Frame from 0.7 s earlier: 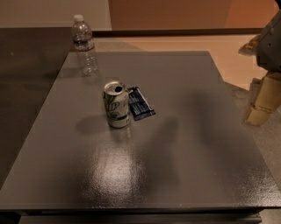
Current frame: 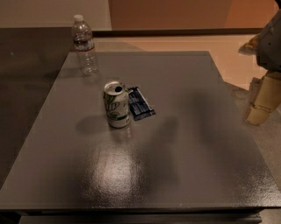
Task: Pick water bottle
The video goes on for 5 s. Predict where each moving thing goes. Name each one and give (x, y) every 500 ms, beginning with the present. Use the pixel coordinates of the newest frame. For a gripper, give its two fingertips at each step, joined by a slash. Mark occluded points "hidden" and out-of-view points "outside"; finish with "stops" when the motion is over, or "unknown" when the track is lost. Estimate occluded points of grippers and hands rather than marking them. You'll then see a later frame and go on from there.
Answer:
robot gripper: (250, 124)/(241, 51) (229, 108)/(230, 43) (209, 92)/(219, 34) (189, 77)/(207, 26) (168, 70)/(189, 23) (148, 64)/(169, 22) (129, 60)/(151, 20) (111, 57)/(134, 20) (95, 57)/(120, 21) (81, 56)/(107, 23) (73, 53)/(95, 25)

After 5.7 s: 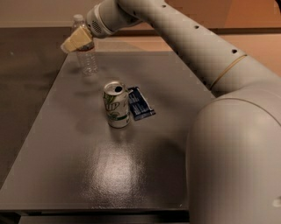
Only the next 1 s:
clear plastic water bottle: (85, 46) (86, 43) (87, 39)
robot gripper: (64, 49)/(80, 29) (68, 41)/(78, 27) (72, 33)/(77, 25)

